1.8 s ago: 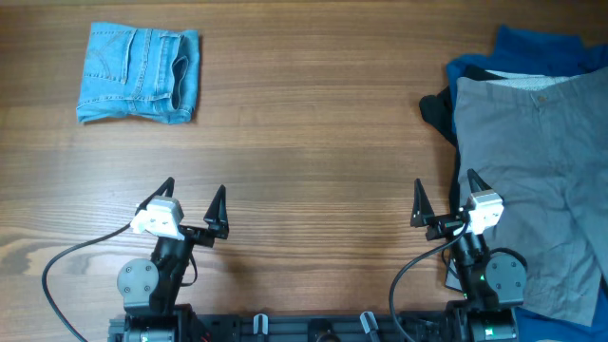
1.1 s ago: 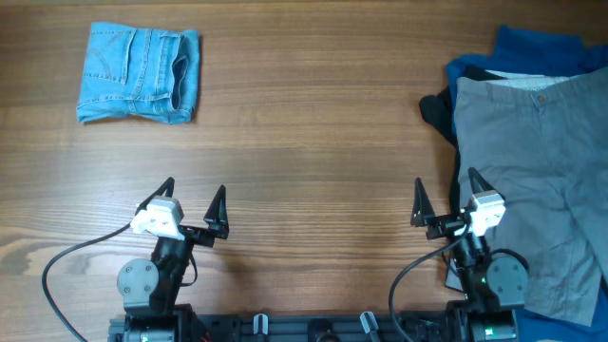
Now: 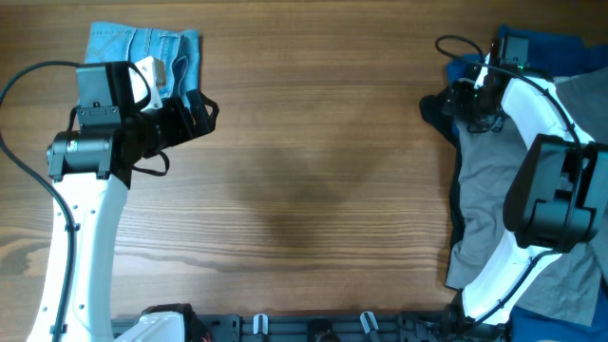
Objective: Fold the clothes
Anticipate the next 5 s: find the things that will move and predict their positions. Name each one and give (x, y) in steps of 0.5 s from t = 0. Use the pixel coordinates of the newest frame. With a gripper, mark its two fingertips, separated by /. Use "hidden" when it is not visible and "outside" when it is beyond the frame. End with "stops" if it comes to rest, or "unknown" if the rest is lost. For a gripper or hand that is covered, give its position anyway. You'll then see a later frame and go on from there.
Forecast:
grey shorts: (543, 190) (543, 187) (455, 157) (357, 175) (357, 175) (292, 153) (274, 147) (282, 147) (294, 147) (298, 147) (300, 147)
folded blue denim shorts: (140, 73) (140, 73) (140, 73) (140, 73) (140, 73) (124, 71) stops
robot's left gripper: (173, 124)/(216, 109) (174, 125)/(217, 110) (77, 132)/(130, 106) (116, 101)/(157, 89) (292, 98)/(292, 98) (196, 90)/(196, 90) (184, 98)/(210, 89) (130, 167)/(175, 148) (158, 197)/(170, 190) (151, 205)/(179, 188) (155, 204)/(176, 190)
robot's right gripper: (448, 109)/(479, 120) (478, 100)/(478, 100) (276, 91)/(284, 86) (341, 69)/(372, 65) (442, 61)/(460, 69) (431, 85)/(451, 92) (380, 137)/(382, 138) (412, 119)/(429, 126) (389, 154)/(411, 162) (351, 256)/(376, 263) (362, 275)/(363, 276)

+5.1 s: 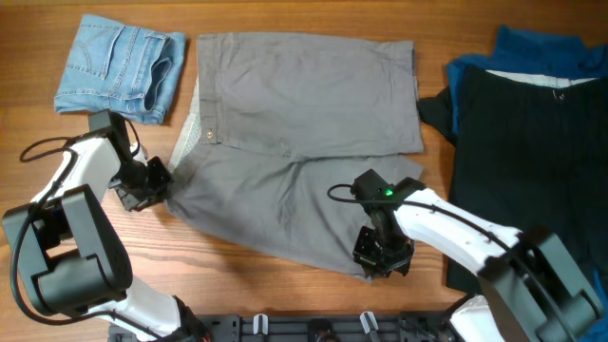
grey shorts: (300, 147) (296, 137) (294, 126) (299, 110) (299, 111) (300, 118) (301, 134) (299, 141) (298, 141) (308, 139) (300, 137)
robot's left gripper: (167, 198)/(169, 197) (169, 153)/(169, 153) (149, 192)/(149, 192) (167, 119)/(167, 119) (158, 115)/(195, 96) (178, 155)/(196, 147) (159, 160)/(179, 148) (201, 122)/(201, 122) (175, 142)/(201, 130) (167, 149)/(192, 140) (166, 153)/(202, 137)
robot's right gripper: (370, 275)/(370, 275) (383, 210)/(384, 210) (386, 155)/(387, 155) (394, 79)/(395, 79) (391, 80)/(415, 88) (385, 140)/(410, 146) (404, 152)/(423, 155) (343, 120)/(344, 120) (392, 134)/(422, 141) (364, 115)/(364, 115) (409, 115)/(414, 118)

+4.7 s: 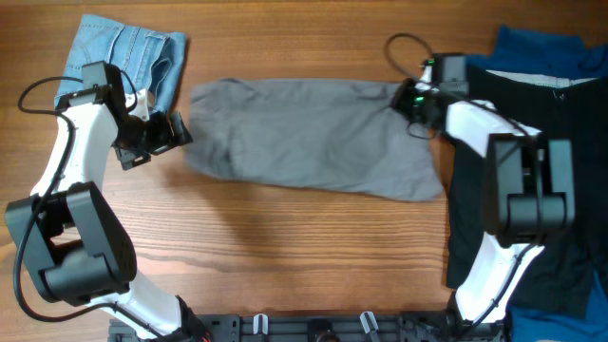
grey shorts: (314, 138) (291, 136) (268, 134) (255, 135) (279, 144) (280, 147) (284, 142) (296, 137) (316, 155) (320, 152) (308, 133)
robot's left gripper: (153, 157)/(192, 140) (194, 133)/(226, 122) (239, 130)/(239, 130) (183, 76)/(183, 76) (279, 114)/(320, 119) (224, 109)/(224, 109) (236, 183)/(247, 180) (231, 159)/(243, 156) (241, 160)/(252, 156) (283, 177)/(283, 177) (237, 142)/(258, 123)
robot's right gripper: (396, 101)/(397, 102) (412, 115)/(418, 118) (415, 117)/(422, 121) (433, 87)/(442, 90) (434, 88)/(445, 91) (327, 97)/(328, 96) (337, 131)/(341, 132) (296, 162)/(305, 159) (322, 182)/(325, 182) (354, 122)/(359, 122) (348, 119)/(350, 119)

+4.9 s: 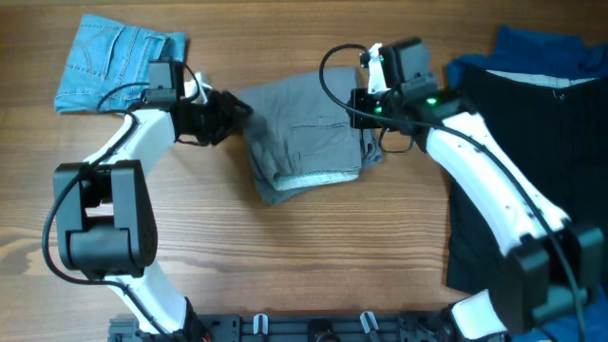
grey shorts: (308, 133) (308, 133) (317, 127) (269, 118) (136, 35) (128, 43) (119, 52) (114, 58) stops
robot's left gripper: (238, 125)/(252, 109) (245, 153)/(274, 137) (300, 135)/(309, 130) (257, 122)/(258, 121) (115, 5)/(115, 4) (101, 89)/(107, 54) (65, 41)/(65, 41) (126, 71)/(144, 58) (140, 157)/(198, 169) (134, 162)/(194, 175) (133, 162)/(194, 175)
robot's right gripper: (349, 108)/(354, 108) (346, 143)/(347, 143) (348, 146)/(349, 146) (374, 121)/(374, 121) (378, 137)/(378, 137) (380, 144)/(380, 144) (380, 146)/(381, 146) (390, 142)/(390, 142) (432, 175)/(488, 171) (447, 166)/(506, 167) (416, 191)/(469, 173)

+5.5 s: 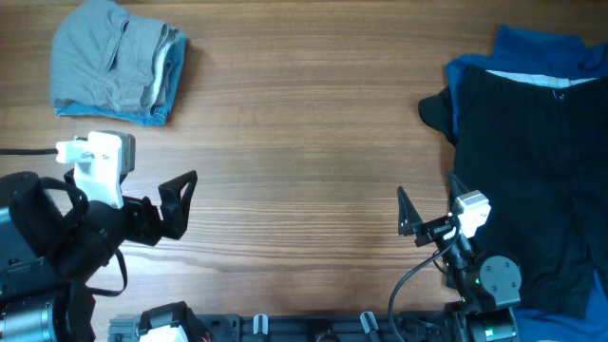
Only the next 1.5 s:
robot's left gripper: (133, 162)/(194, 175) (132, 154)/(199, 178) (152, 173)/(206, 180) (178, 179)/(226, 188)

